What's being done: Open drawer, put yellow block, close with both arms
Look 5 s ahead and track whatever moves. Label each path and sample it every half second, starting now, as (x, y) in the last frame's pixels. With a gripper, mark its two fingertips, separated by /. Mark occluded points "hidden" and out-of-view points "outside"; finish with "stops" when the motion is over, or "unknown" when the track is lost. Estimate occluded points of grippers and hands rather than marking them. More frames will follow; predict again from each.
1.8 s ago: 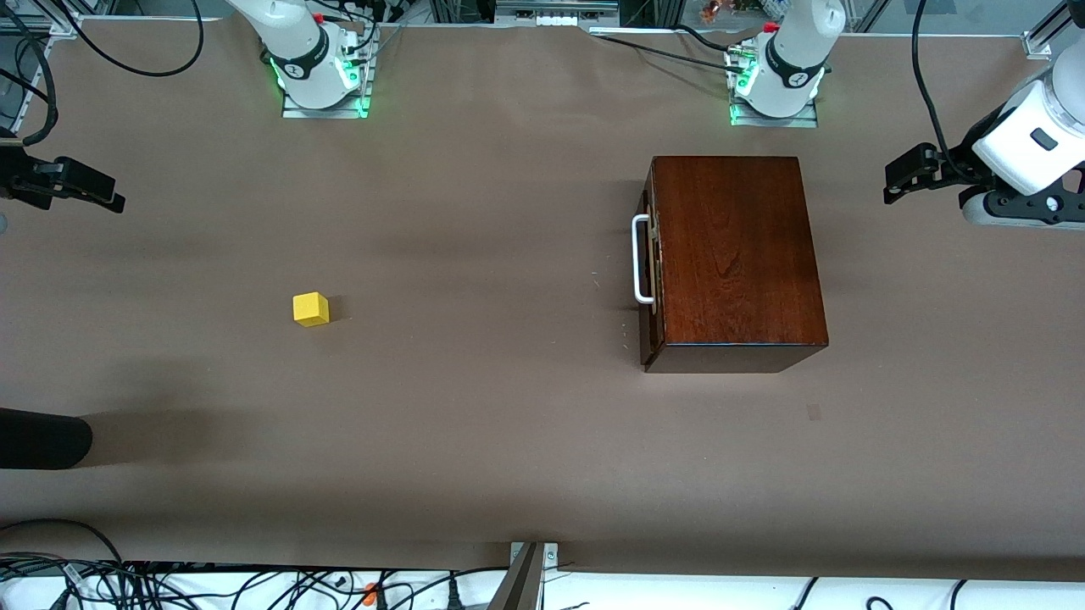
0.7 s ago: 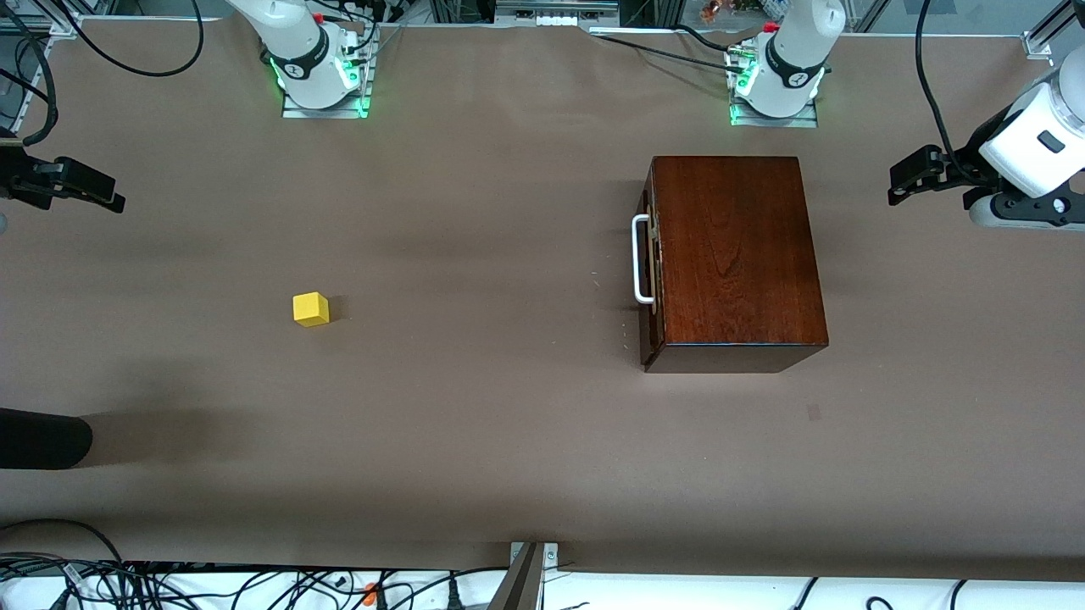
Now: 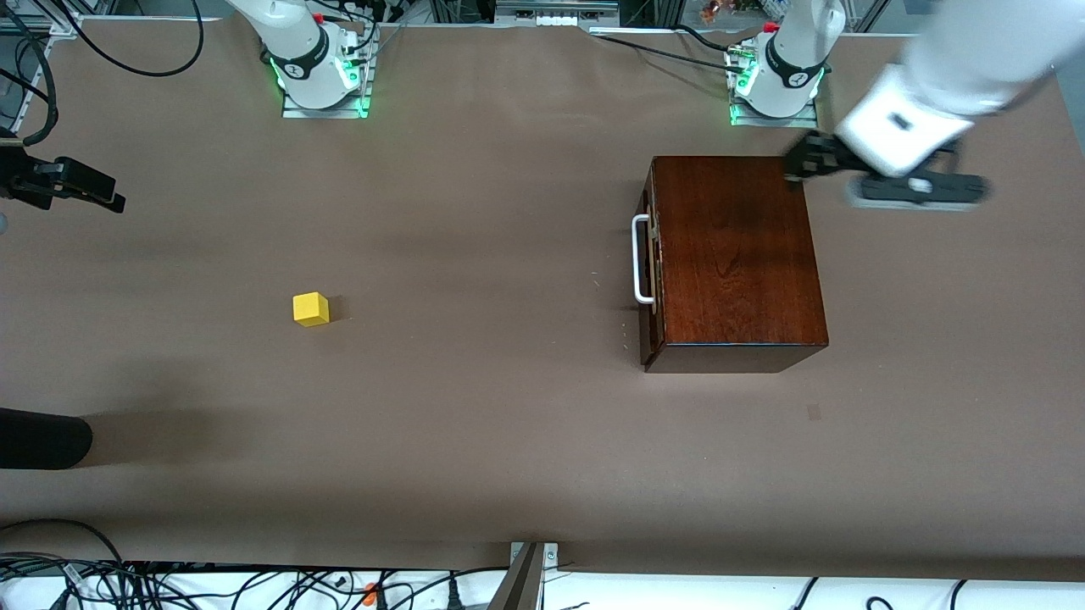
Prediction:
wooden drawer with white handle: (724, 261) (724, 261) (724, 261) (724, 261) (724, 261) (724, 261) (724, 261) (724, 261) (714, 261) (702, 261) (691, 261)
robot's left gripper: (783, 184)/(852, 186) (641, 180)/(704, 178) (582, 191)/(639, 190) (581, 225)/(634, 226) (593, 241)/(642, 244) (598, 248)/(647, 250) (597, 255)/(644, 256) (595, 256)/(641, 256) (584, 258)/(631, 257) (565, 259)/(611, 257) (558, 259)/(604, 257)

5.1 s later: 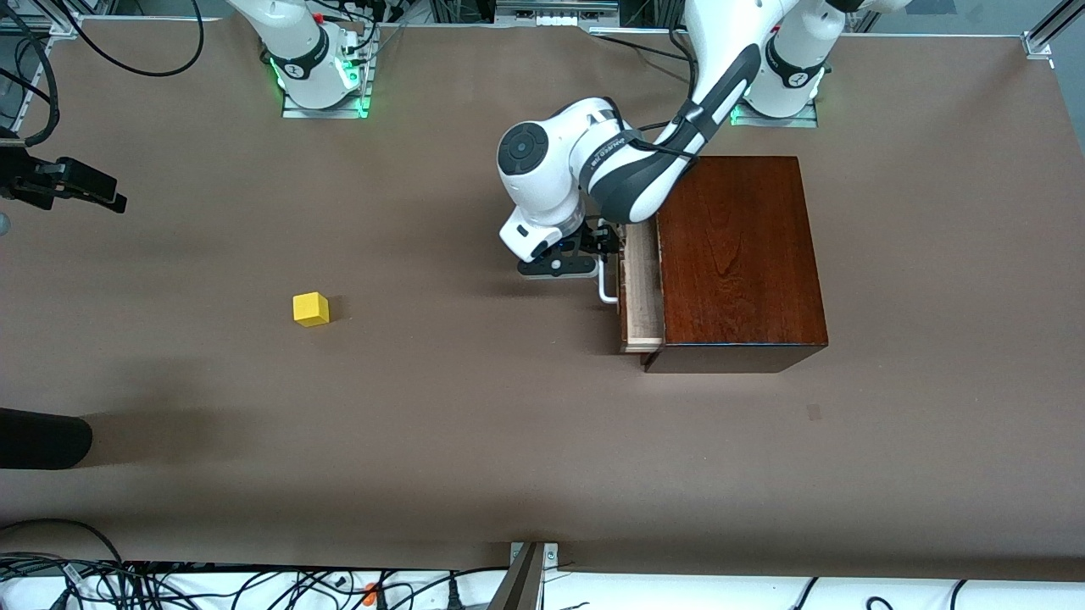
wooden drawer with white handle: (690, 261) (670, 261) (650, 261) (643, 261) stops
robot's left gripper: (555, 259)/(601, 257) (534, 258)/(580, 257) (515, 258)/(561, 257) (502, 257)/(548, 255) (496, 248)/(546, 246) (563, 250)/(621, 242) (631, 259)/(693, 244) (743, 230)/(812, 225) (880, 190)/(951, 196) stops
robot's right gripper: (54, 203)/(120, 206) (54, 203)/(120, 206) (54, 203)/(121, 206) (55, 203)/(121, 206) (55, 203)/(121, 206) (55, 203)/(121, 206) (55, 203)/(121, 206) (108, 230)/(166, 229) (216, 297)/(266, 294) (261, 316)/(306, 314) (280, 312)/(324, 309)

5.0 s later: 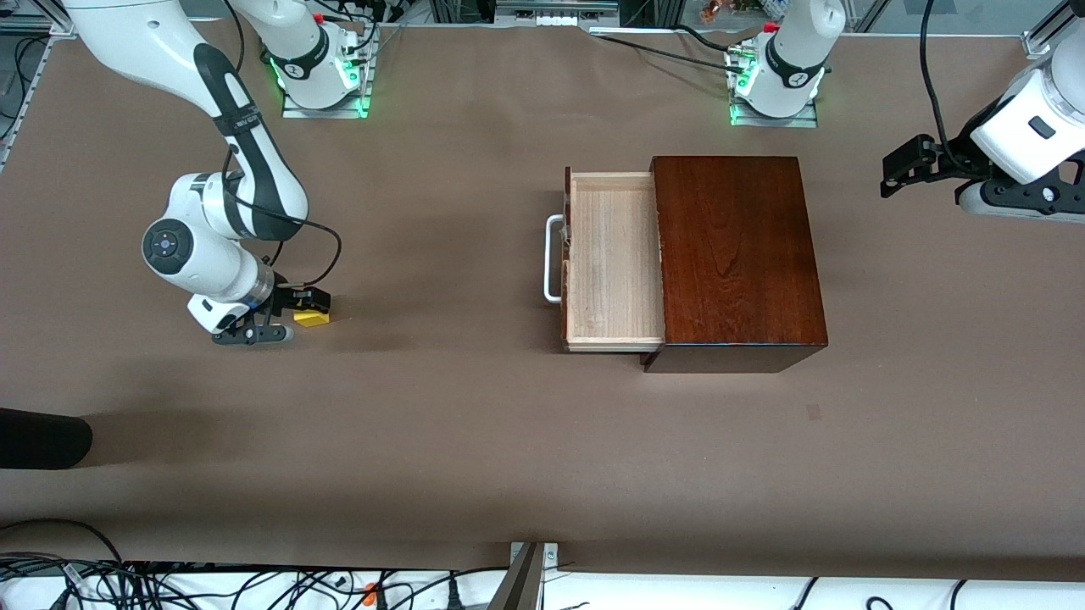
yellow block: (310, 308) (310, 308) (312, 310) (381, 295) (468, 259) (563, 210) (595, 211) (593, 217) stops
robot's left gripper: (885, 190)/(954, 197) (884, 190)/(954, 197) (883, 190)/(953, 197) (883, 190)/(952, 197) (883, 190)/(952, 197) (883, 191)/(953, 198) (883, 191)/(953, 198) (883, 191)/(953, 198) (883, 191)/(953, 198) (882, 190)/(952, 198) (776, 168)/(843, 190)
robot's right gripper: (280, 312)/(323, 310) (296, 314)/(335, 311) (303, 314)/(329, 311) (346, 302)/(374, 308) (463, 254)/(486, 273) (566, 197)/(576, 224) (595, 206)/(598, 232) (592, 208)/(595, 250) (544, 222)/(555, 270) (408, 252)/(440, 293) (258, 292)/(308, 311)

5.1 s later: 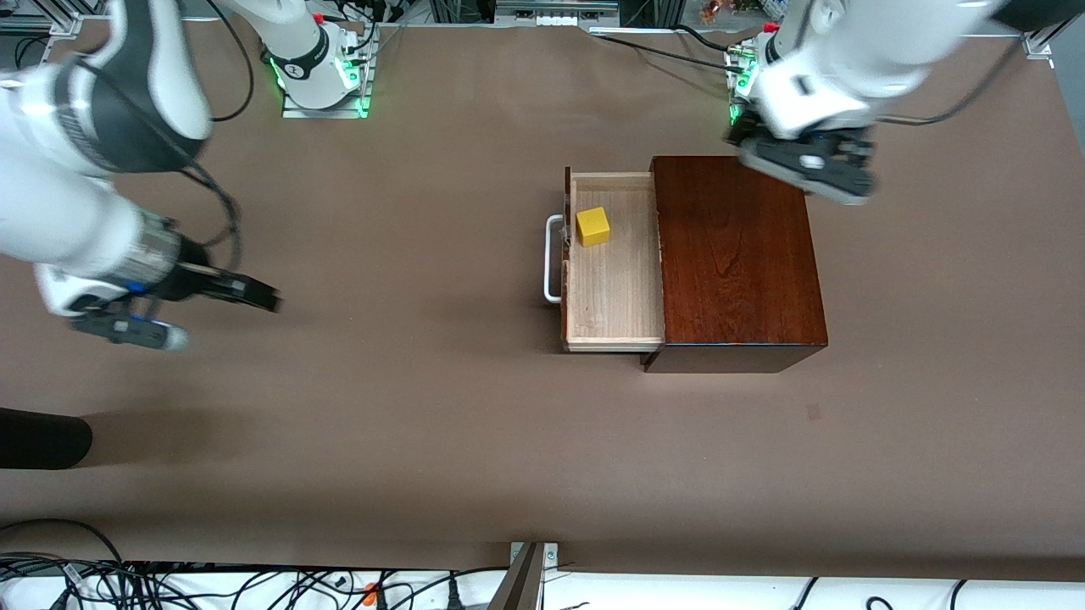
yellow block: (592, 225) (592, 225) (592, 225) (592, 225) (592, 225) (592, 225) (606, 225) (638, 225) (654, 225) hidden hidden
wooden drawer with white handle: (637, 261) (637, 261) (637, 261) (637, 261) (637, 261) (637, 261) (652, 261) (682, 261) (707, 261) (721, 261) (721, 261)
robot's left gripper: (743, 162)/(808, 188) (591, 163)/(626, 212) (542, 176)/(538, 224) (544, 204)/(535, 249) (548, 221)/(537, 264) (558, 230)/(549, 273) (577, 227)/(570, 272) (605, 228)/(601, 274) (636, 226)/(637, 274) (639, 220)/(647, 266) (581, 191)/(606, 225)
robot's right gripper: (223, 293)/(276, 306) (92, 226)/(157, 227) (82, 215)/(146, 217) (65, 199)/(129, 203) (72, 196)/(136, 199) stops

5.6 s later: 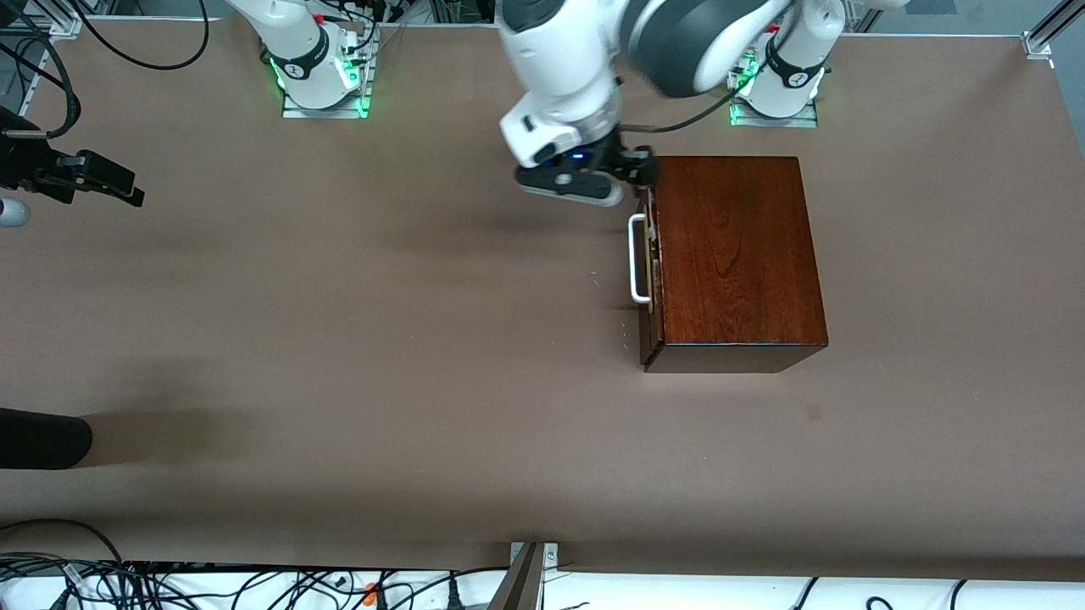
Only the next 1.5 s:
robot's left gripper: (580, 181)/(636, 191) (670, 194)/(739, 183) (795, 184)/(867, 174) (880, 184)/(949, 185)
robot's right gripper: (74, 197)/(138, 200) (75, 192)/(139, 195) (90, 209)/(153, 212) (91, 211)/(154, 213)

